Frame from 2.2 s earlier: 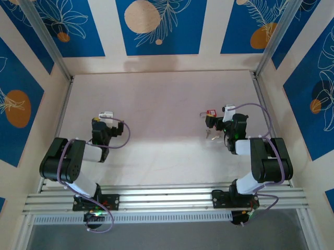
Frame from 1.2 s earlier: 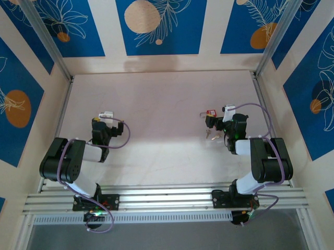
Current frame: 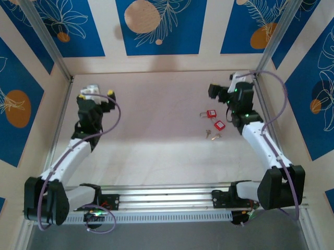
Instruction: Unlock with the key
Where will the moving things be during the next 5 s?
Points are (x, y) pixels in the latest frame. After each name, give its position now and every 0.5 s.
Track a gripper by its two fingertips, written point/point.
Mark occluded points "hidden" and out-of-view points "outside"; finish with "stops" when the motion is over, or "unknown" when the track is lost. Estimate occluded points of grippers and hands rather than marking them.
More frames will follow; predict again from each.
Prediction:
red padlock: (209, 114) (209, 114) (209, 114) (209, 114) (209, 114) (209, 114) (206, 114) (193, 119) (171, 135) (163, 149) (159, 152)
robot's left gripper: (88, 94)/(109, 92) (97, 102)/(111, 91) (119, 97)/(132, 88) (146, 113)/(159, 106) (147, 113)/(160, 106) (148, 113)/(160, 106) (148, 113)/(160, 106) (142, 110)/(154, 103) (137, 108)/(149, 100) stops
robot's right gripper: (214, 86)/(233, 88) (215, 102)/(229, 109) (206, 111)/(218, 113) (207, 112)/(217, 113) (208, 114)/(217, 114) (207, 114)/(216, 114) (205, 113)/(214, 113) (193, 112)/(201, 111) (170, 135)/(178, 132) (163, 148)/(172, 146) (159, 151)/(170, 151)

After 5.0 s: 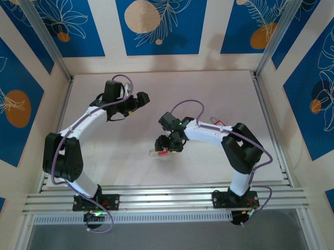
robot's right gripper: (159, 151)/(170, 151) (162, 161)/(175, 155) (162, 151)/(175, 146) (172, 137)/(184, 134) (203, 132)/(210, 132) (209, 132)/(215, 131) (210, 126)/(214, 126) (208, 124)/(212, 124) (209, 124)/(215, 125) (207, 127)/(213, 128) (209, 128)/(210, 128)

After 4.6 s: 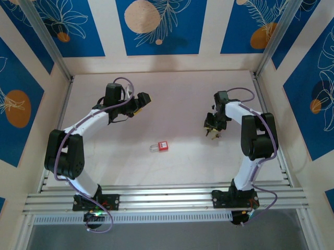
small metal key: (208, 132) (207, 131) hidden hidden hidden (178, 118) (174, 121) (172, 123) (172, 123) (176, 121) (181, 119)
robot's left gripper: (142, 108)/(151, 100) (142, 109)/(151, 100) (141, 109)/(151, 100) (139, 105)/(152, 101) (148, 102)/(160, 110) (167, 123)/(174, 138) (169, 124)/(174, 135) (170, 126)/(172, 130) (171, 128)/(171, 129) (173, 130)/(173, 130) (180, 125)/(180, 125)
robot's right gripper: (207, 127)/(212, 129) (209, 128)/(210, 128) (209, 123)/(209, 123) (197, 121)/(197, 121) (187, 115)/(187, 115) (185, 116)/(185, 115) (177, 121)/(177, 120) (175, 124)/(175, 124) (176, 123)/(176, 123) (178, 123)/(181, 122) (191, 121)/(202, 120)

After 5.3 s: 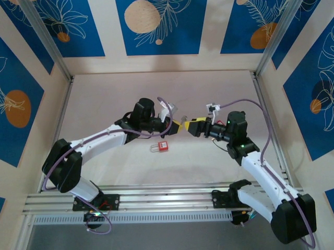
small metal key: (183, 120) (184, 122) (184, 123) (185, 124) (185, 125) (185, 126) (189, 125) (194, 124) (200, 126) (204, 127) (204, 128)
robot's left gripper: (182, 127)/(182, 127) (183, 128)/(183, 128) (183, 130)/(183, 130) (184, 131)/(184, 131) (184, 132)/(184, 132) (182, 128)/(185, 133) (149, 115)/(165, 122) (142, 111)/(156, 116) (156, 137)/(162, 151) (159, 141)/(163, 154) (159, 142)/(163, 153)
robot's right gripper: (186, 123)/(192, 120) (181, 125)/(185, 122) (186, 120)/(189, 118) (185, 119)/(186, 118) (184, 120)/(185, 120) (184, 122)/(185, 122) (192, 117)/(192, 117) (194, 118)/(195, 118) (202, 121)/(202, 121) (207, 121)/(207, 121) (206, 122)/(207, 122)

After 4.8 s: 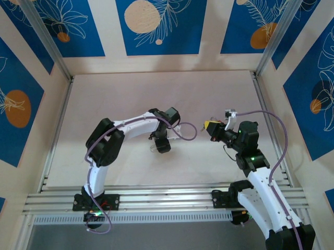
red padlock: (160, 147) (160, 147) (160, 147) (161, 148) (168, 143) (170, 145) stops
small metal key: (204, 128) (204, 128) (204, 129) (203, 132) (194, 135) (185, 139) (182, 138) (179, 137) (177, 137) (177, 138) (175, 139)
robot's left gripper: (161, 139)/(164, 150) (158, 143)/(161, 153) (159, 144)/(162, 152) (160, 146)/(163, 151) (167, 140)/(170, 146) (170, 141)/(174, 146) (170, 140)/(174, 146) (168, 141)/(172, 147) stops
robot's right gripper: (207, 122)/(207, 122) (206, 122)/(206, 122) (206, 123)/(206, 123) (206, 125)/(206, 125) (197, 129)/(197, 129) (188, 133)/(189, 133) (185, 131)/(185, 131) (182, 131)/(182, 131) (180, 131)/(181, 131) (179, 133)/(179, 133) (177, 133)/(177, 133)

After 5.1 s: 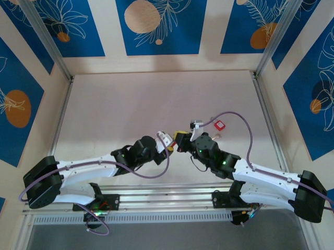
red padlock: (168, 146) (168, 146) (166, 145) (169, 137) (172, 137) (174, 137) stops
small metal key: (174, 139) (173, 140) (172, 140) (174, 130) (178, 134) (181, 137) (185, 141) stops
robot's left gripper: (167, 142)/(172, 147) (168, 141)/(172, 146) (166, 142)/(170, 146) (166, 132)/(171, 137) (167, 124)/(170, 130) (171, 133)/(171, 137) (176, 135)/(176, 138) stops
robot's right gripper: (176, 133)/(177, 133) (175, 134)/(175, 134) (173, 135)/(173, 135) (182, 130)/(188, 129) (194, 126)/(204, 126) (197, 130)/(200, 130) (192, 138)/(195, 138) (188, 140)/(191, 139) (187, 141)/(189, 141) stops

